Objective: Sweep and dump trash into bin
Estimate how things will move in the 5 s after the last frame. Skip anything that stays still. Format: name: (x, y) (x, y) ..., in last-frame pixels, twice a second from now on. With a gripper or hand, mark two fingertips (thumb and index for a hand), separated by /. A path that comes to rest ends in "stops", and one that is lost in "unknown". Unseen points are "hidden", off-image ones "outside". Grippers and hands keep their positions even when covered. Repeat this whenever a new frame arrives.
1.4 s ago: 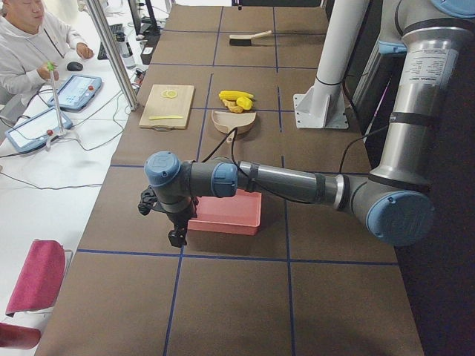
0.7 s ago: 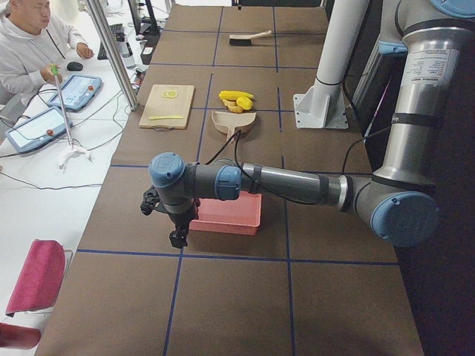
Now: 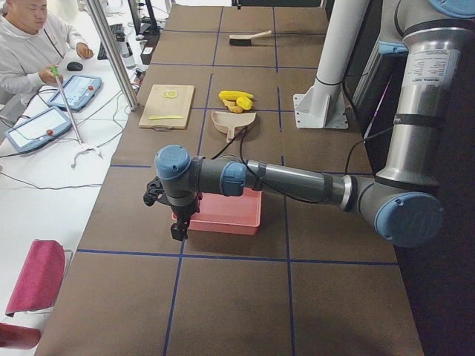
hand brush with black bristles: (247, 39) (247, 39) (247, 39) (247, 39) (247, 39) (247, 39) (246, 40) (244, 42) (241, 51) (238, 60) (238, 60)
hand on the left: (56, 69)/(62, 76) (54, 69)/(59, 75) (52, 69)/(57, 75) (52, 66)/(56, 71) (61, 49)/(64, 53) (61, 48)/(64, 52) (61, 47)/(65, 48) (62, 46)/(67, 41) (61, 44)/(64, 43) (59, 42)/(62, 44) (54, 39)/(56, 39)
robot's left gripper: (185, 237)/(197, 213) (188, 218)/(200, 196) (197, 167)/(213, 152) (204, 147)/(221, 136) (206, 143)/(223, 133) (206, 141)/(223, 131) (207, 132)/(224, 123) (218, 126)/(237, 121) (224, 129)/(241, 128) stops
robot's right gripper: (238, 8)/(235, 2) (238, 9)/(235, 3) (245, 19)/(244, 14) (253, 29)/(252, 23) (257, 35)/(257, 29) (259, 38)/(259, 33) (259, 38)/(259, 37) (254, 43)/(253, 41) (249, 54)/(249, 52) (251, 58)/(251, 57) (252, 60)/(251, 58)

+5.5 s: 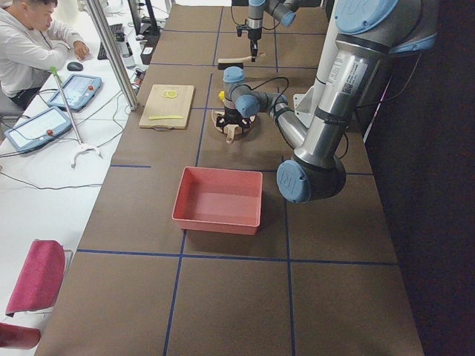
beige dustpan: (233, 123) (233, 123) (232, 123) (231, 122) (229, 121) (229, 120) (229, 117) (230, 113) (231, 109) stops
hand brush with black bristles: (239, 61) (240, 63) (241, 64) (245, 68) (252, 74) (255, 78) (256, 80) (255, 82) (255, 83) (255, 83) (250, 83)
yellow toy corn cob: (236, 95) (236, 95) (236, 95) (236, 95) (236, 95) (236, 95) (235, 95) (232, 96) (230, 97) (228, 98) (226, 98)
hand on the left: (49, 36)/(51, 33) (53, 37)/(54, 34) (57, 39)/(56, 36) (59, 40)/(58, 36) outside outside outside outside outside outside outside
hand on the right: (77, 54)/(82, 59) (74, 49)/(75, 53) (71, 43)/(68, 47) (70, 43)/(67, 46) (72, 48)/(74, 51) stops
robot's left gripper: (224, 133)/(241, 133) (223, 136)/(238, 137) (226, 138)/(235, 138) (226, 137)/(232, 138) (222, 136)/(228, 137) (221, 134)/(228, 135) (222, 132)/(229, 133) (224, 126)/(230, 127) (225, 121)/(232, 122) stops
robot's right gripper: (252, 61)/(252, 59) (253, 62)/(253, 60) (254, 63)/(254, 61) (257, 67)/(257, 65) (264, 73)/(264, 71) (269, 78)/(269, 76) (268, 83)/(268, 81) (266, 88)/(266, 86) (266, 91)/(265, 89) stops

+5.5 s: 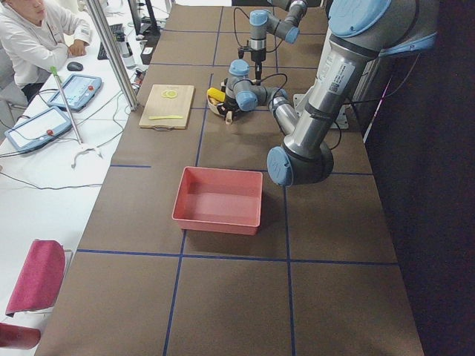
beige dustpan: (228, 105) (225, 103) (222, 101) (216, 100) (208, 101) (201, 119) (195, 142) (189, 169) (186, 188) (182, 208) (179, 209)
hand brush with black bristles: (245, 82) (239, 75) (233, 68) (229, 60) (228, 52) (228, 49) (228, 48) (228, 46) stops
yellow toy corn cob: (224, 97) (221, 95) (218, 92) (212, 91) (203, 92) (197, 108) (192, 129) (192, 154) (206, 172) (219, 190) (227, 198)
yellow toy lemon: hidden hidden hidden hidden hidden hidden (206, 151) (206, 166) (210, 185) (215, 204) (216, 214)
tan toy ginger root: (220, 104) (217, 101) (214, 99) (208, 98) (199, 99) (193, 117) (187, 140) (183, 166) (187, 181) (191, 196) (194, 204)
robot's left gripper: (225, 119)/(231, 120) (225, 118)/(231, 119) (225, 116)/(231, 117) (219, 113)/(226, 113) (213, 116)/(219, 115) (208, 128)/(215, 126) (207, 160)/(216, 158) (204, 192)/(213, 190) (196, 221)/(206, 220) (183, 236)/(194, 239) (174, 233)/(184, 238)
robot's right gripper: (257, 84)/(257, 82) (255, 79)/(255, 77) (248, 74)/(248, 72) (241, 60)/(242, 58) (240, 52)/(241, 50) (240, 51)/(241, 49) (240, 49)/(241, 47) (241, 46)/(241, 44) stops

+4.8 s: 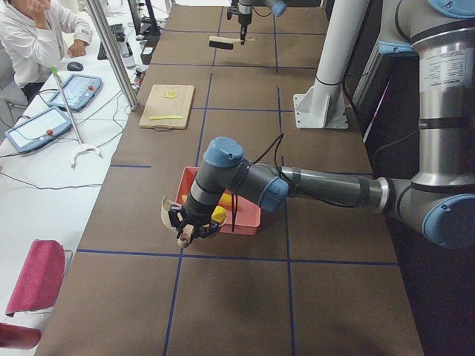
beige dustpan: (180, 219) (177, 195) (174, 171) (171, 148) (199, 130) (218, 121) (224, 121) (230, 120) (234, 121) stops
yellow toy corn cob: (227, 200) (226, 194) (226, 188) (225, 182) stops
yellow toy lemon: (217, 215) (215, 213) (213, 210) stops
hand on the left: (33, 7)/(36, 1) (29, 8)/(29, 1) (25, 9)/(22, 2) (20, 10)/(15, 2) (20, 9)/(15, 2) (19, 9)/(15, 2) (20, 9)/(15, 2) (20, 10)/(15, 2) (20, 11)/(15, 4) (21, 15)/(15, 8) (21, 16)/(15, 9)
robot's left gripper: (179, 237)/(189, 241) (170, 231)/(179, 237) (174, 211)/(184, 215) (171, 173)/(181, 175) (193, 143)/(201, 145) (215, 131)/(222, 132) (225, 128)/(231, 129) (228, 129)/(235, 130) (226, 131)/(233, 131) (219, 129)/(235, 132) (216, 144)/(236, 147)

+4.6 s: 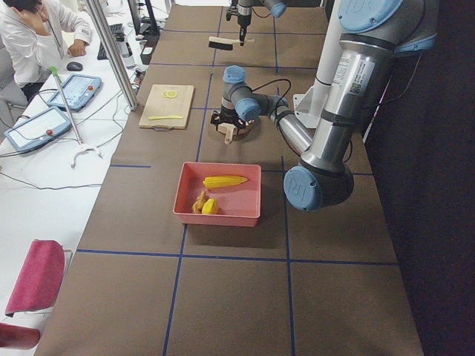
hand brush with black bristles: (229, 42) (234, 41) (239, 41) (243, 40) stops
robot's left gripper: (218, 130)/(237, 133) (213, 152)/(235, 156) (193, 183)/(217, 185) (177, 216)/(202, 208) (175, 219)/(197, 206) (176, 220)/(198, 207) (173, 232)/(195, 215) (189, 252)/(200, 227) (200, 258)/(207, 231) (200, 257)/(205, 230) (199, 254)/(204, 228)
robot's right gripper: (241, 44)/(242, 42) (245, 44)/(246, 41) (252, 41)/(252, 39) (257, 39)/(257, 37) (258, 39)/(259, 38) (258, 40)/(258, 36) (253, 30)/(255, 26) (248, 19)/(250, 14) (242, 6)/(244, 0) (242, 0)/outside (242, 0)/outside

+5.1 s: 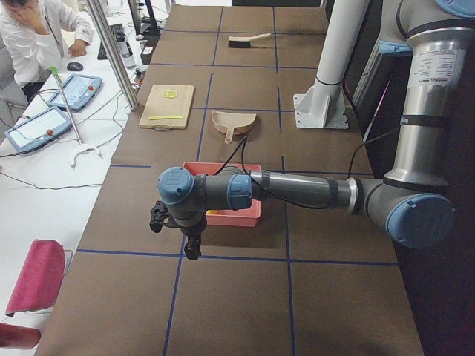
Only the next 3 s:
hand on the left: (19, 16)/(12, 9) (19, 16)/(14, 8) (19, 16)/(15, 7) (19, 16)/(14, 8) (20, 16)/(16, 9) (21, 17)/(20, 8) (23, 17)/(24, 8)
robot's left gripper: (199, 254)/(204, 227) (199, 254)/(205, 228) (202, 261)/(208, 235) (205, 267)/(211, 240) (207, 264)/(212, 237) (206, 262)/(211, 236) (202, 258)/(208, 231)

